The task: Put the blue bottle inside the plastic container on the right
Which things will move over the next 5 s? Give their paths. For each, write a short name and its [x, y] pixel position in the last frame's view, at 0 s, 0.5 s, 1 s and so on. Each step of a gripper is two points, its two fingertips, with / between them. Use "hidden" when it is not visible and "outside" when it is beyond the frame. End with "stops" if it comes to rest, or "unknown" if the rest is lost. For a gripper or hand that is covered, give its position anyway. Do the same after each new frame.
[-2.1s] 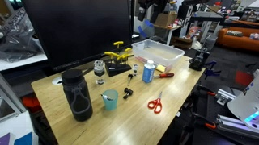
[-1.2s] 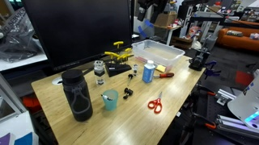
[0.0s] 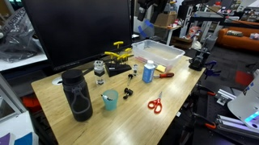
gripper: [151, 23]/[140, 21] [151, 23]/[140, 21] [151, 23]/[140, 21] [152, 34]/[140, 34] [152, 36]/[139, 36] [155, 40]/[141, 41] [163, 66]/[149, 68] [163, 67]/[149, 69] [163, 66]/[149, 68] [161, 65]/[147, 66] [160, 63]/[146, 62]

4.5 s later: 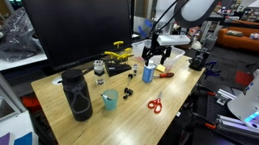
blue bottle with white cap: [149, 72] [149, 72] [149, 72] [149, 72] [149, 72] [149, 71] [150, 69] [152, 62] [154, 49] [157, 37] [151, 40]
gripper: [161, 64]/[147, 66] [160, 63]/[146, 63] [158, 65]/[146, 65] [155, 67]/[143, 67] [155, 68]/[144, 69] [152, 70]/[145, 71] [154, 70]/[146, 72] [153, 54]/[145, 54] [161, 31]/[153, 29] [164, 32]/[156, 29] [155, 40]/[148, 37]

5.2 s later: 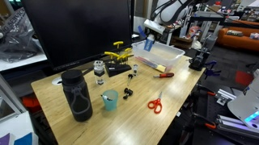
blue bottle with white cap: [149, 43] [149, 47] [148, 50] stops
gripper: [153, 43]/[147, 40] [151, 50]/[146, 46] [151, 53]/[145, 50] [151, 53]/[144, 48] [152, 53]/[144, 48] [151, 52]/[143, 47] [146, 50]/[138, 45] [145, 49]/[137, 44] [143, 50]/[135, 45] [138, 44]/[127, 38] [150, 40]/[134, 33]

